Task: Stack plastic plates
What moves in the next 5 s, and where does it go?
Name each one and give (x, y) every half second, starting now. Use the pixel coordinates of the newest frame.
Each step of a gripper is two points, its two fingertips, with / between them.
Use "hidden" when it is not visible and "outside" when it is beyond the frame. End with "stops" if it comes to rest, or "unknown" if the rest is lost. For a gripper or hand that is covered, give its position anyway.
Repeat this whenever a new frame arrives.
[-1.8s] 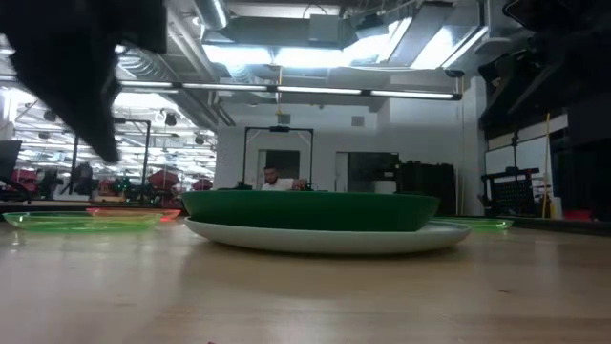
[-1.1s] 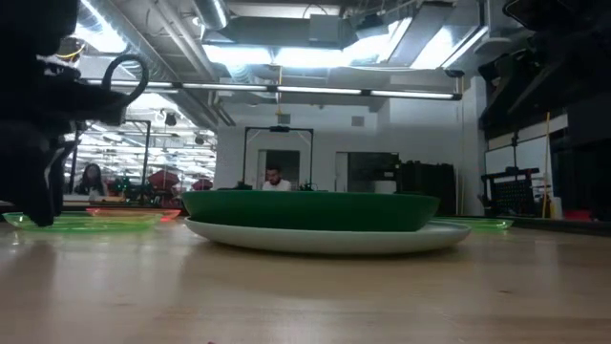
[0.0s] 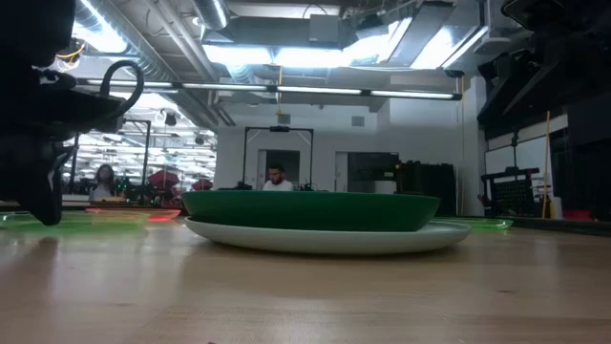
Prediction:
translucent green plate: (71, 221) (112, 191) (154, 162) (203, 136) (255, 112) (288, 128) (321, 144) (315, 173) hidden hidden hidden
robot's left gripper: (57, 221)/(57, 221) (105, 185)/(105, 185) (145, 144)/(145, 144) (188, 107)/(188, 107) (243, 82)/(243, 82) (286, 63)/(286, 63) (310, 109)/(310, 109) (297, 161)/(297, 161) (289, 169)/(288, 171) (272, 129)/(270, 129) (190, 131)/(191, 134)
robot's right gripper: (503, 118)/(481, 120) (503, 118)/(481, 120) (503, 118)/(481, 120) (503, 118)/(481, 120) (503, 118)/(481, 120) (503, 118)/(482, 120) (504, 120)/(483, 122) (506, 123)/(484, 124) (509, 145)/(487, 145) stops

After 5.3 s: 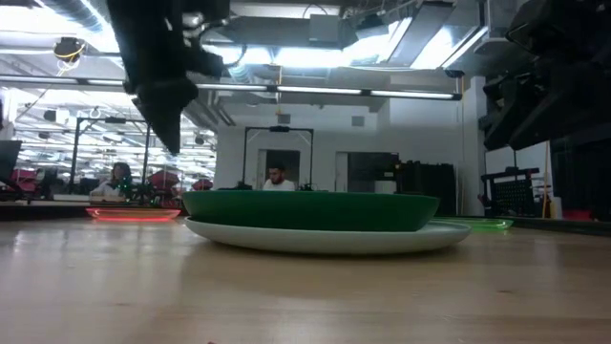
translucent orange plate: (133, 214) (133, 214) (133, 214) (133, 214) (133, 214) (133, 214) (133, 214) (133, 214) (129, 211) (160, 190) (200, 164)
robot's left gripper: (173, 147)/(176, 151) (155, 168)/(158, 173) (151, 165)/(155, 174) (150, 180)/(153, 189) (132, 194)/(137, 200) (133, 195)/(139, 202) (137, 207)/(143, 215) (135, 213)/(140, 219) (138, 215)/(138, 215) (155, 208)/(155, 208) (194, 172)/(194, 172)

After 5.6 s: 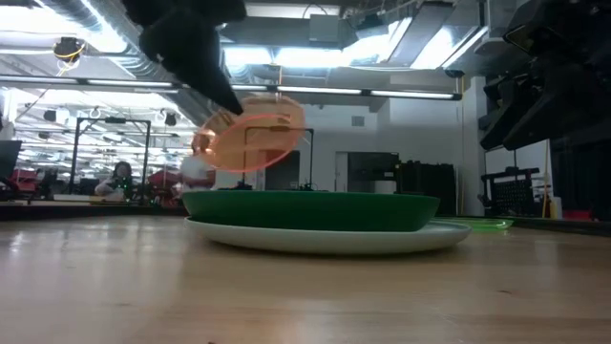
translucent orange plate: (248, 134) (278, 149) (307, 164) (325, 173) hidden hidden hidden hidden hidden hidden hidden
robot's left gripper: (240, 114)/(240, 114) (291, 92)/(291, 92) (310, 151)/(310, 152) (301, 166)/(299, 169) (279, 131)/(276, 129) (398, 73)/(405, 68) (411, 79)/(416, 77) (370, 58)/(373, 52) (322, 42)/(322, 34) (324, 48)/(325, 41) (323, 50)/(324, 42)
robot's right gripper: (503, 145)/(483, 144) (503, 145)/(483, 144) (503, 145)/(483, 144) (503, 145)/(483, 144) (489, 144)/(475, 143) (476, 163)/(474, 157) (467, 186)/(468, 179) (461, 203)/(462, 197) (455, 206)/(457, 200) (452, 203)/(455, 198) (442, 221)/(446, 216)

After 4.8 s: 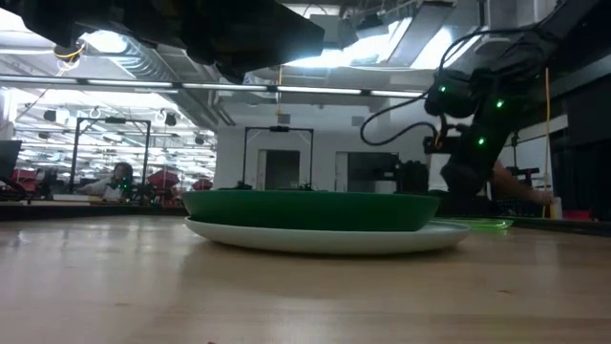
translucent green plate: (469, 224) (457, 222) (446, 220) (433, 214) (416, 191) (399, 169) (385, 148) (372, 145) (349, 166) (331, 183) hidden
robot's left gripper: (323, 50)/(324, 42) (323, 50)/(324, 43) (324, 50)/(325, 42) (324, 50)/(325, 43) (324, 50)/(326, 42) (324, 50)/(326, 42) (324, 50)/(326, 42) (317, 21)/(317, 11) stops
robot's right gripper: (444, 211)/(448, 207) (444, 224)/(447, 218) (444, 220)/(445, 220) (426, 205)/(426, 205) (420, 181)/(420, 181) (424, 159)/(424, 159) (437, 140)/(437, 140) (441, 110)/(441, 110) (413, 143)/(413, 143) (378, 182)/(378, 182) (378, 180)/(368, 174)

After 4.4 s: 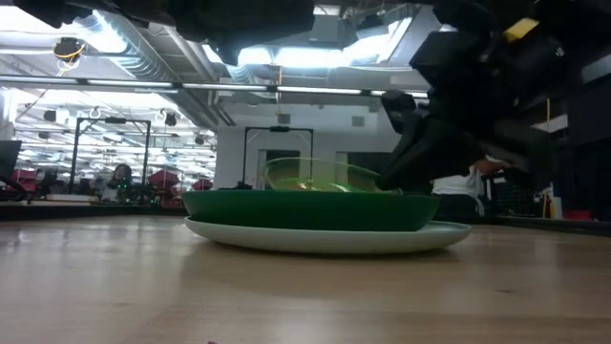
translucent pink plate: hidden hidden hidden hidden hidden hidden hidden (306, 199) hidden (340, 192) hidden
robot's right gripper: (379, 182)/(379, 182) (379, 184)/(371, 179) (376, 131)/(369, 127) (363, 144)/(367, 144) (355, 189)/(361, 190) (336, 210)/(343, 210) (335, 219)/(342, 219) (337, 219)/(338, 219) (339, 214)/(339, 214) (343, 184)/(343, 184) (353, 172)/(353, 172)

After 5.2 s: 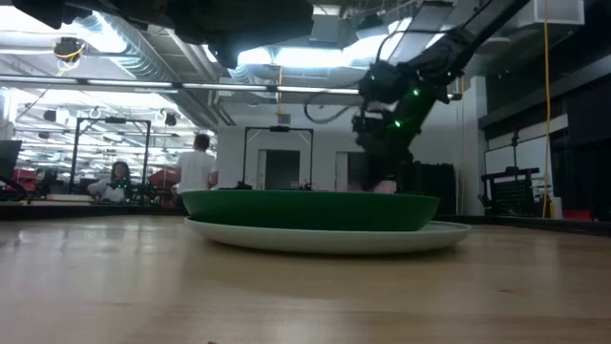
translucent pink plate: hidden hidden hidden hidden hidden hidden (373, 187) (363, 178) (353, 169) (327, 167) (326, 179)
robot's right gripper: (360, 182)/(360, 182) (382, 213)/(382, 213) (379, 220)/(384, 220) (380, 221)/(381, 220) (387, 214)/(387, 214) (385, 186)/(385, 186) (382, 164)/(382, 164) (372, 154)/(372, 154) (358, 142)/(358, 142) (342, 134)/(342, 134) (334, 163)/(334, 163)

